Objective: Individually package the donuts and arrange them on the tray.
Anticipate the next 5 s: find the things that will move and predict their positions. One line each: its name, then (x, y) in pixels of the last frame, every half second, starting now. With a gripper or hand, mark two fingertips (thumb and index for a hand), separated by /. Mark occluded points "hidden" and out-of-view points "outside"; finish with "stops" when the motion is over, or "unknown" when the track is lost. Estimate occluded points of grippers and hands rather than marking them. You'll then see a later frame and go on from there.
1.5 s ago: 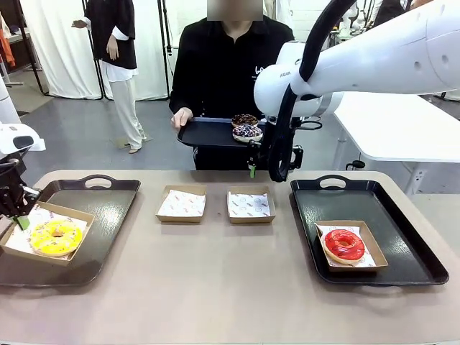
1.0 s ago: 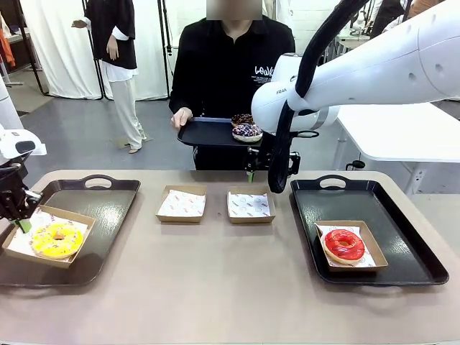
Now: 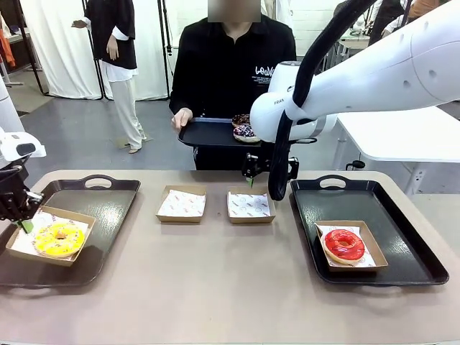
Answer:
yellow frosted donut: (59, 239) (60, 242) (61, 244) (62, 247) stops
paper-lined cardboard box: (51, 236) (53, 239) (54, 241) (55, 244) stops
paper-lined cardboard box: (251, 205) (251, 205) (251, 205) (251, 205) (251, 205) (250, 204) (249, 203) (253, 179) (256, 163) (256, 158) (255, 159)
dark donut with pastel sprinkles: (248, 133) (247, 134) (247, 135) (246, 135) (246, 135) (246, 135) (247, 134) (246, 133) (244, 132) (242, 128) (239, 121)
hand on the left: (183, 125)/(178, 130) (183, 126)/(177, 131) (182, 127)/(176, 131) (182, 127)/(176, 132) (182, 127)/(176, 132) (182, 126)/(176, 131) (183, 125)/(177, 130) (182, 124)/(176, 129) (190, 118)/(181, 126) (208, 117)/(206, 122) (232, 120)/(244, 118)
robot's left gripper: (28, 231)/(27, 231) (30, 234)/(29, 234) (33, 240)/(32, 240) (45, 238)/(20, 239) (49, 236)/(14, 237) (50, 235)/(13, 236) (52, 230)/(17, 234) (9, 195)/outside outside outside outside
robot's right gripper: (281, 190)/(252, 188) (286, 200)/(257, 198) (285, 204)/(256, 202) (280, 206)/(262, 205) (278, 206)/(263, 205) (271, 206)/(270, 206) (270, 204)/(270, 204) (275, 179)/(275, 179) (282, 156)/(281, 156) stops

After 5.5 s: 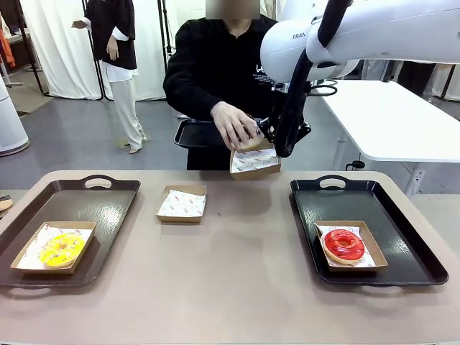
paper-lined cardboard box: (255, 159) (255, 160) (255, 160) (259, 159) (287, 158) (336, 172) (365, 181) stops
dark donut with pastel sprinkles: (246, 138) (254, 157) (254, 160) (258, 159) (282, 159) (329, 172) (357, 181) (356, 183) stops
chocolate donut with orange sprinkles: (241, 120) (242, 120) (238, 124) (228, 128) (226, 129) (233, 127) (238, 125) (242, 124) stops
small black serving tray: (227, 134) (229, 134) (223, 137) (213, 141) (211, 142) (219, 138) (225, 136) (228, 135) stops
hand on the left: (248, 133)/(259, 135) (269, 144)/(265, 156) (200, 117)/(193, 123) (165, 136)/(158, 140) (163, 137)/(156, 141) (170, 134)/(163, 138) (176, 132)/(169, 135) (180, 130)/(173, 134) stops
hand on the right: outside outside (268, 133)/(274, 137) (259, 138)/(266, 140) (257, 139)/(264, 141) (265, 137)/(272, 140) (270, 135)/(278, 139) (273, 135)/(280, 138) stops
robot's left gripper: outside outside outside outside outside (34, 144)/(18, 170) (105, 156)/(77, 169) (135, 184)/(105, 187) (159, 201)/(129, 200) stops
robot's right gripper: (280, 156)/(280, 156) (280, 156)/(280, 156) (280, 156)/(280, 156) (280, 156)/(280, 156) (317, 149)/(317, 149) (385, 172)/(385, 172) (389, 183)/(389, 183) stops

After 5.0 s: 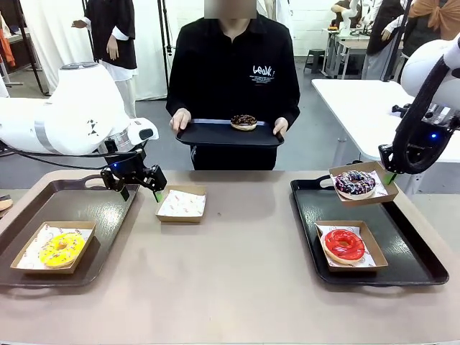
paper-lined cardboard box: (364, 184) (361, 182) (359, 189) (357, 196) (357, 197) (357, 198) (355, 199) (351, 198) stops
dark donut with pastel sprinkles: (355, 185) (353, 183) (352, 189) (351, 196) (350, 199) (350, 199) (349, 199) stops
robot's left gripper: (159, 201)/(129, 200) (170, 191)/(141, 191) (180, 193)/(152, 193) (180, 198)/(152, 197) (179, 196)/(151, 193) (174, 198)/(146, 197) (172, 201)/(144, 199) (172, 202)/(144, 200) (168, 204)/(150, 202) (168, 204)/(152, 204) (162, 205)/(160, 205)
robot's right gripper: (388, 184)/(387, 183) (384, 180)/(384, 180) (381, 186)/(380, 186) (380, 192)/(380, 192) (380, 195)/(380, 195) (380, 196)/(379, 196) (379, 197)/(379, 197) (374, 197)/(374, 197) (379, 197)/(366, 195) (383, 197)/(363, 194) (389, 196)/(359, 190)

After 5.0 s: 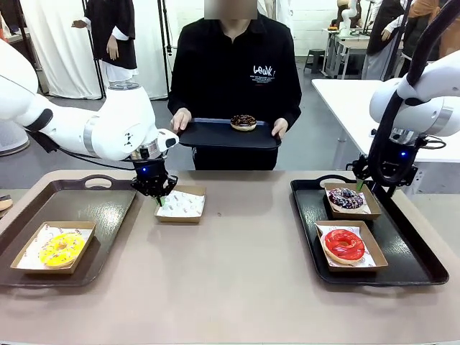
paper-lined cardboard box: (180, 204) (181, 204) (190, 184) (201, 167) (207, 158) (208, 157) (208, 158) (208, 160) (204, 157) (201, 154) (160, 168)
chocolate donut with orange sprinkles: (244, 123) (244, 123) (244, 122) (243, 122) (242, 124) (235, 132) (222, 144) (209, 155) (207, 154) (205, 153) (166, 167)
small black serving tray: (229, 134) (229, 134) (228, 133) (227, 134) (227, 136) (228, 137) (229, 137) (230, 137) (225, 138) (219, 139) (228, 138)
hand on the left: (183, 129)/(176, 133) (183, 129)/(176, 133) (182, 121)/(177, 128) (218, 120)/(222, 121) (246, 124)/(255, 124) (244, 132)/(248, 135) (236, 142)/(235, 147) (229, 152)/(221, 160) (201, 144)/(194, 150) (172, 137)/(167, 141) (183, 137)/(179, 142)
hand on the right: (272, 134)/(280, 138) (273, 134)/(280, 138) (273, 134)/(280, 138) (272, 135)/(279, 138) (271, 136)/(279, 140) (272, 136)/(280, 140) (273, 136)/(280, 139) (273, 135)/(281, 139) (268, 137)/(276, 141) (263, 139)/(271, 143) (270, 135)/(273, 137)
robot's left gripper: (162, 205)/(160, 205) (162, 205)/(161, 205) (167, 184)/(167, 184) (180, 160)/(179, 160) (186, 154)/(186, 154) (186, 153)/(186, 153) (186, 153)/(186, 153) (186, 153)/(186, 153) (186, 153)/(186, 153) (175, 148)/(175, 148) (100, 151)/(99, 151)
robot's right gripper: (389, 196)/(359, 190) (390, 194)/(360, 187) (433, 186)/(416, 164) outside outside stops

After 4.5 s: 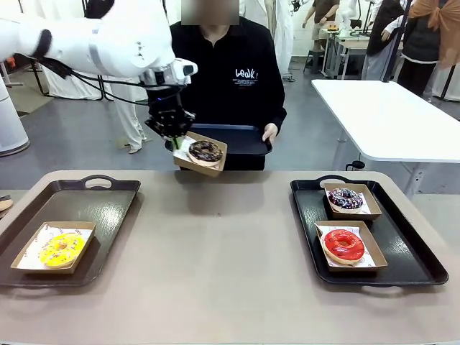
paper-lined cardboard box: (201, 154) (160, 168) (119, 182) (87, 193) (88, 193) (91, 194) (92, 199) (92, 201) stops
chocolate donut with orange sprinkles: (205, 153) (166, 167) (126, 182) (95, 193) (95, 193) (98, 194) (99, 199) stops
small black serving tray: (219, 139) (228, 138) (237, 136) (252, 132) (289, 120) (310, 111) (338, 111) (358, 116) (375, 122) (392, 129) (390, 130)
hand on the left: (172, 137)/(167, 141) (183, 137)/(179, 142) (194, 138)/(191, 144) (212, 136)/(211, 143) (261, 125)/(262, 133) (300, 120)/(297, 126) (350, 123)/(344, 128) (373, 129)/(370, 135) (389, 136)/(389, 142) (405, 142)/(409, 149) (402, 143)/(408, 149)
hand on the right: (263, 139)/(271, 143) (270, 135)/(273, 137) (277, 131)/(276, 131) (287, 124)/(281, 123) (309, 109)/(299, 108) (319, 100)/(310, 100) (332, 96)/(323, 99) (343, 102)/(338, 103) (353, 109)/(353, 108) (364, 116)/(368, 113) (363, 117)/(367, 114)
robot's left gripper: (175, 148)/(175, 148) (100, 151)/(99, 151) (63, 173)/(63, 173) (65, 187)/(65, 187) (65, 187)/(65, 187) (68, 188)/(67, 188) (70, 195)/(70, 195) (85, 192)/(55, 193) (80, 192)/(61, 193) (68, 191)/(47, 193) (39, 208)/(16, 210)

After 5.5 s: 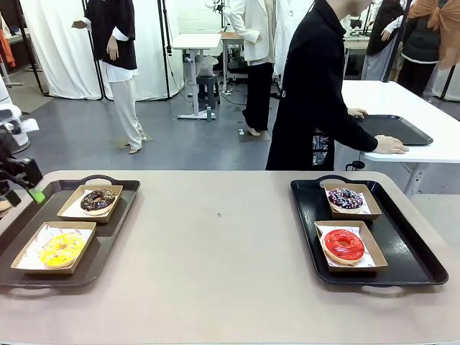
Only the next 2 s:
robot's left gripper: (40, 204)/(18, 207) outside outside outside outside

